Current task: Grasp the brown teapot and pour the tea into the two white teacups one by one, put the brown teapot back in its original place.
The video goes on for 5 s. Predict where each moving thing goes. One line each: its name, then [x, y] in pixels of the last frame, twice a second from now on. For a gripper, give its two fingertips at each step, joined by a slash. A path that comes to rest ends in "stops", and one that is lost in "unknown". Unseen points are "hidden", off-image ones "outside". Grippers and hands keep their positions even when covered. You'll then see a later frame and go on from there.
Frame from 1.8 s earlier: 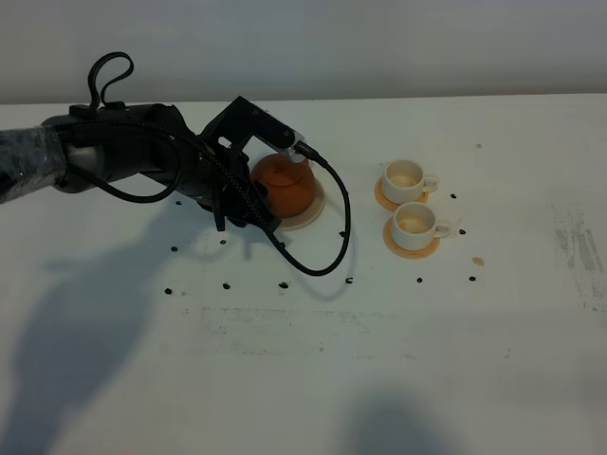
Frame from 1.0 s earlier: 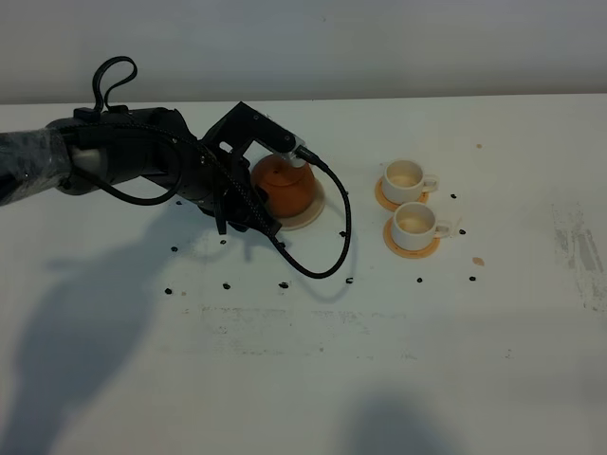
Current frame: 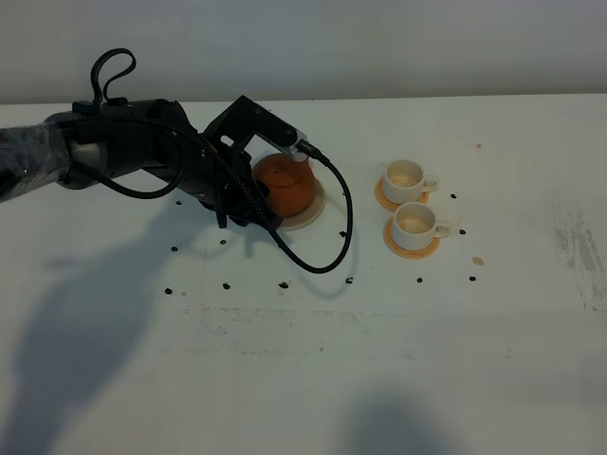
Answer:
brown teapot: [284, 185] [284, 185] [284, 185] [284, 185] [284, 179] [285, 173] [289, 166] [315, 171] [341, 183] [350, 188] [354, 191]
black robot gripper: [251, 201]/[260, 209] [254, 200]/[262, 207] [255, 201]/[262, 207] [255, 201]/[262, 207] [253, 195]/[260, 201] [251, 188]/[258, 195] [252, 180]/[259, 187] [278, 177]/[282, 185] [301, 182]/[303, 191] [308, 183]/[309, 192] [312, 183]/[313, 193]

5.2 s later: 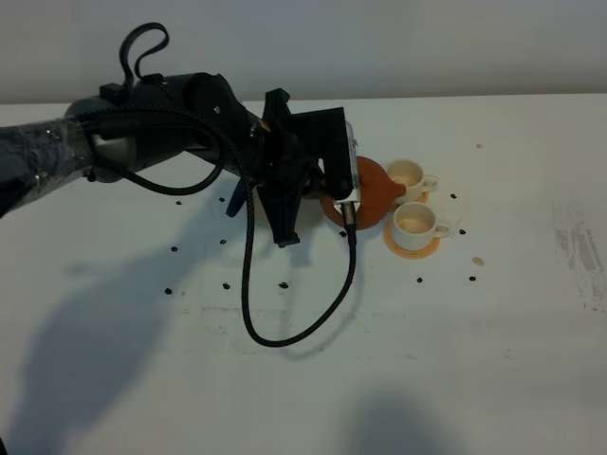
brown teapot: [358, 192] [358, 191] [360, 191] [360, 191] [356, 190] [355, 189] [357, 186] [358, 180] [359, 178] stops
black robot gripper: [315, 184]/[316, 193] [316, 180]/[316, 190] [321, 178]/[320, 187] [320, 176]/[319, 186] [317, 175]/[316, 184] [317, 172]/[315, 182] [320, 169]/[318, 179] [322, 163]/[319, 172] [324, 161]/[321, 169] [326, 159]/[323, 167] [329, 157]/[325, 165]

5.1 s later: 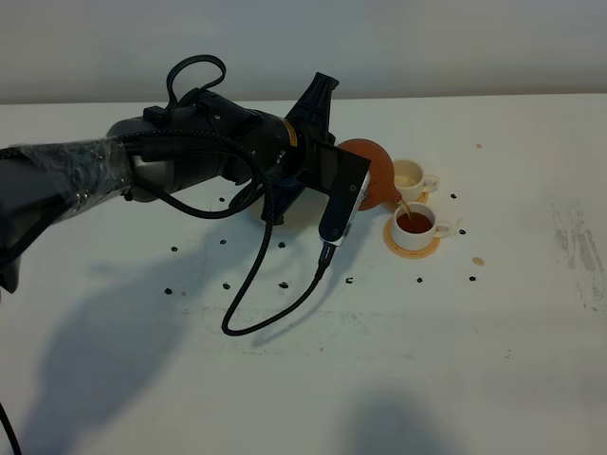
brown teapot: [361, 175] [363, 174] [363, 175] [362, 177] [361, 185] [355, 202] [347, 218] [344, 215] [335, 214] [334, 234] [333, 254]
black robot gripper: [329, 156]/[325, 165] [330, 155]/[326, 163] [327, 157]/[324, 166] [324, 161]/[321, 170] [321, 173]/[321, 182] [313, 195]/[314, 204] [304, 215]/[307, 224] [302, 213]/[305, 222] [293, 214]/[296, 223] [294, 235]/[297, 244] [294, 256]/[299, 264]

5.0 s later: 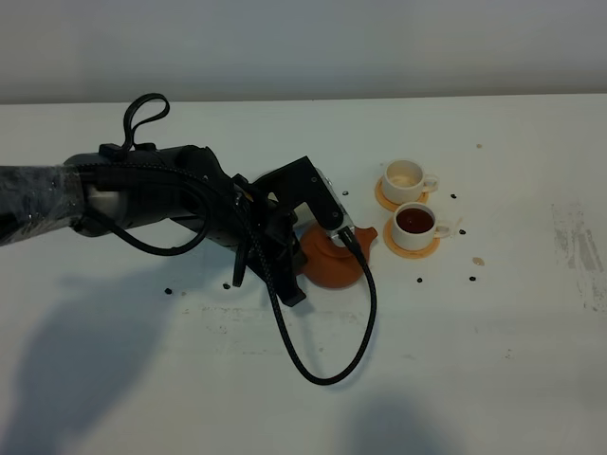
brown teapot: [333, 254] [335, 237] [344, 173] [345, 160] [346, 147] [347, 141] [351, 147] [353, 146] [354, 149] [356, 143] [359, 138]
black robot gripper: [294, 256]/[299, 264] [296, 240]/[301, 249] [303, 177]/[307, 186] [306, 162]/[309, 170] [308, 146]/[310, 155] [310, 136]/[312, 145] [315, 140]/[315, 148] [316, 137]/[316, 146] [318, 138]/[317, 147] [322, 131]/[321, 140] [326, 125]/[324, 134]

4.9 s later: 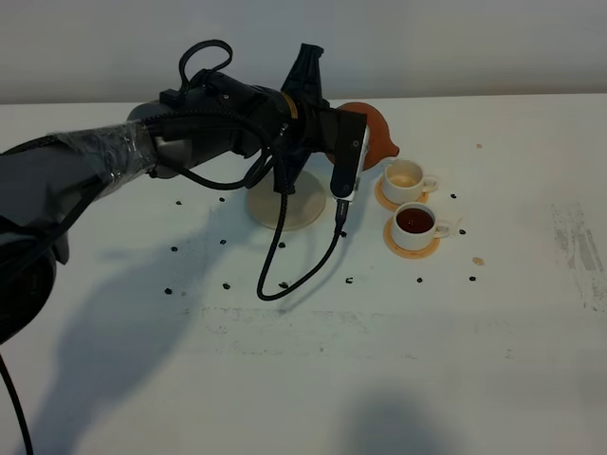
brown teapot: [358, 137] [362, 139] [365, 141] [367, 137] [367, 132] [365, 128] [365, 127] stops
black robot gripper: [325, 125]/[323, 134] [330, 126]/[327, 134] [335, 126]/[331, 134] [336, 123]/[333, 130] [337, 118]/[333, 125] [337, 114]/[333, 122] [337, 113]/[333, 121] stops

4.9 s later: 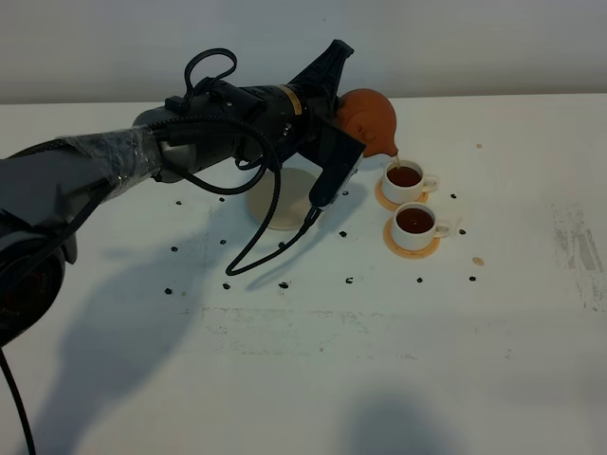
brown teapot: [365, 123] [365, 124] [362, 122] [351, 115] [344, 87] [348, 112] [344, 129] [342, 139] [344, 137] [342, 126] [335, 113]
black robot gripper: [338, 109]/[333, 117] [338, 110]/[333, 118] [333, 111]/[329, 118] [314, 109]/[315, 118] [310, 96]/[315, 103] [316, 127]/[322, 133] [315, 141]/[321, 148] [315, 149]/[321, 155] [317, 147]/[323, 153] [312, 138]/[319, 144] [303, 128]/[308, 135]

